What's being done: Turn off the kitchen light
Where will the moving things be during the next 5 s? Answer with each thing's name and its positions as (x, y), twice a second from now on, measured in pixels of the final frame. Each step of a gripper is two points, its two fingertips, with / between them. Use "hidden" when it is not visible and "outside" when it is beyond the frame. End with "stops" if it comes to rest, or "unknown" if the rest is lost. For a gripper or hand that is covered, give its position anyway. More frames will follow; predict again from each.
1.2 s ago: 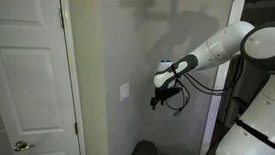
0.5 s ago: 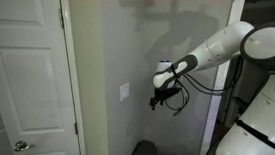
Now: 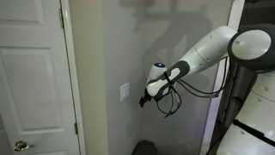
gripper: (149, 101)/(142, 107) (140, 98)/(132, 102) (132, 97)/(127, 100) (133, 100)/(132, 100) (132, 100)/(132, 100) (129, 98)/(129, 98) (126, 96)/(126, 96) (126, 95)/(126, 95) (125, 95)/(125, 95) (129, 96)/(129, 96) (131, 98)/(130, 98)

